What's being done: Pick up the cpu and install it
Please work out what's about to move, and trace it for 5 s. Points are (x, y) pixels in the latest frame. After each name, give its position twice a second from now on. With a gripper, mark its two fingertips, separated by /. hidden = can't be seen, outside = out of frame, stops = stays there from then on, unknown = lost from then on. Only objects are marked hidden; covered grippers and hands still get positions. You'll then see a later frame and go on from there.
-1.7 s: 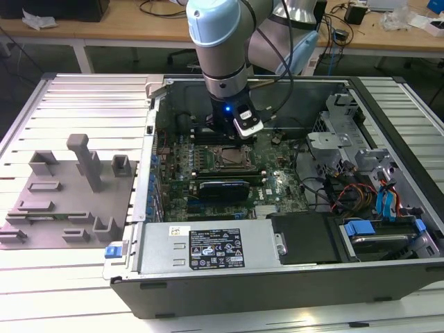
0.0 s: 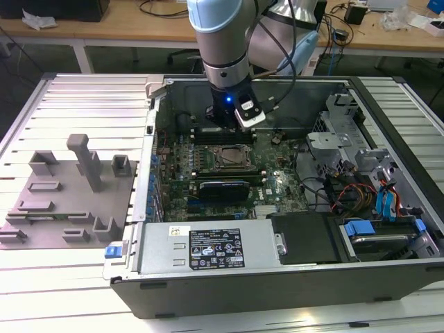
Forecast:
gripper: (240, 138)/(240, 138) (240, 138)/(240, 138) (239, 138)/(239, 138) (235, 140)/(235, 140) (234, 140)/(234, 140) (234, 144)/(234, 144) (233, 152)/(233, 152) (234, 157)/(234, 157) stops

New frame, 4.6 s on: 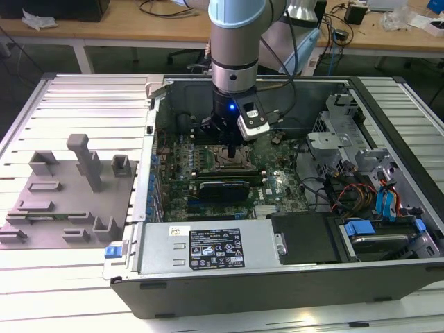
gripper: (232, 156)/(231, 156) (232, 155)/(232, 155) (232, 151)/(232, 151) (232, 151)/(232, 151) (232, 150)/(232, 150) (232, 150)/(232, 150) (232, 150)/(232, 150) (233, 146)/(233, 145) (233, 143)/(233, 143) (234, 144)/(233, 144) (234, 148)/(234, 148)

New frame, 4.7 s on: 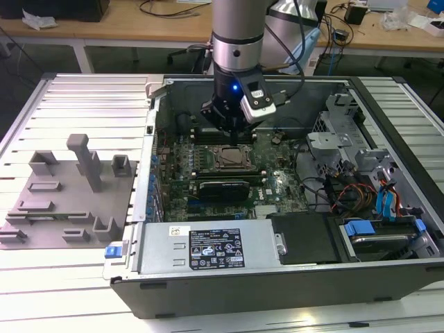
gripper: (234, 145)/(233, 145) (234, 149)/(234, 149) (235, 153)/(234, 153) (235, 157)/(234, 157) (235, 157)/(234, 157) (235, 158)/(234, 158) (235, 159)/(234, 159) stops

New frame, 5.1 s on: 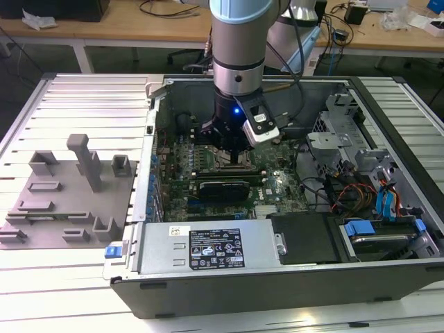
gripper: (234, 162)/(234, 162) (233, 163)/(233, 163) (231, 164)/(231, 164) (229, 164)/(228, 164) (226, 165)/(225, 165) (223, 165)/(223, 165) (221, 166)/(221, 166) (219, 166)/(218, 166) (215, 167)/(215, 167) (212, 168)/(212, 168) (210, 168)/(210, 168)

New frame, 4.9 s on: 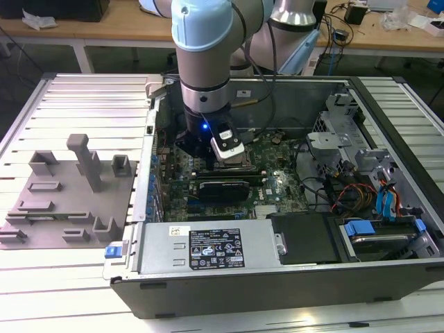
gripper: (210, 168)/(210, 168) (210, 168)/(210, 168) (210, 168)/(210, 168) (211, 167)/(211, 167) (214, 166)/(214, 166) (215, 161)/(214, 161) (215, 155)/(215, 155) (215, 150)/(215, 150) (216, 149)/(215, 149) (222, 149)/(222, 149) (231, 149)/(231, 149)

